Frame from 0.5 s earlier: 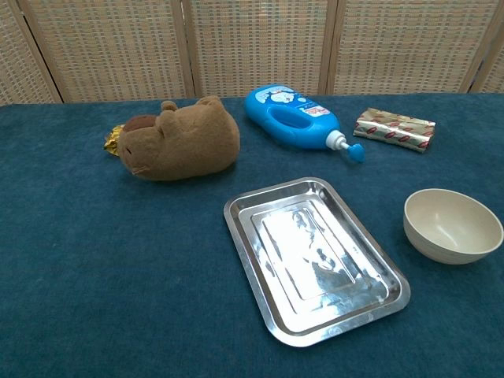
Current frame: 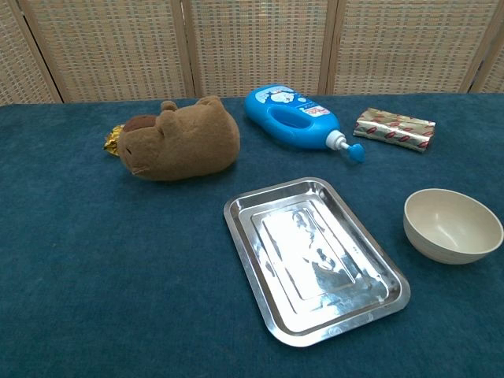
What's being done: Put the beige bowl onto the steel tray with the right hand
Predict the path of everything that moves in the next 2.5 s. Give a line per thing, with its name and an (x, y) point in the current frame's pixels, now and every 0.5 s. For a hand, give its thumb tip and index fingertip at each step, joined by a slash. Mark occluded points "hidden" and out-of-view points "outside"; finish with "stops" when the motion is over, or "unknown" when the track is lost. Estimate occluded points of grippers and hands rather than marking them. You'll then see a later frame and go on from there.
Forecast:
beige bowl: (453, 226) (453, 226) (445, 219) (387, 190) (314, 215) (320, 239)
five-fingered robot hand: outside (492, 282)/(462, 245) (465, 257)/(462, 245) (413, 223)/(410, 210) (347, 244)/(335, 229) (353, 267)/(313, 231)

